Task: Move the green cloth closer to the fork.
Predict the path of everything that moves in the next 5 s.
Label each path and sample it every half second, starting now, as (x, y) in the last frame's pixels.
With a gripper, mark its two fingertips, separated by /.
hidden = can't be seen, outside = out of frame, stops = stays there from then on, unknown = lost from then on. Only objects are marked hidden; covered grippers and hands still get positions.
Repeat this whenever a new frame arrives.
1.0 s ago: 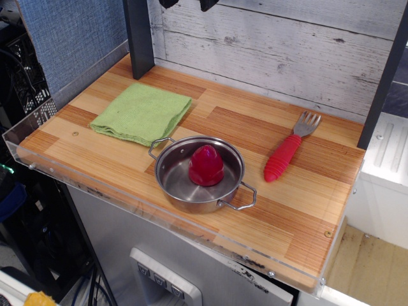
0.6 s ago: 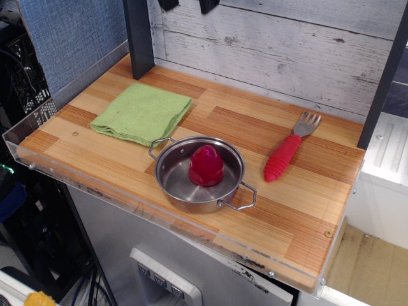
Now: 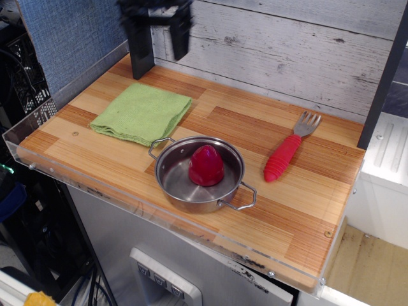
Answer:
green cloth: (142, 114) (142, 114) (142, 114) (145, 116) (152, 116) (160, 115) (218, 115) (237, 122) (242, 124) stops
black robot gripper: (141, 55)/(178, 59) (117, 87)/(153, 91) (121, 97)/(153, 104) (128, 107)/(159, 119) (136, 110)/(169, 122) (144, 111)/(179, 122) (202, 108)/(235, 122) (219, 116)/(253, 132) (221, 119)/(258, 127) (216, 64)/(257, 70) (220, 40)/(263, 48)

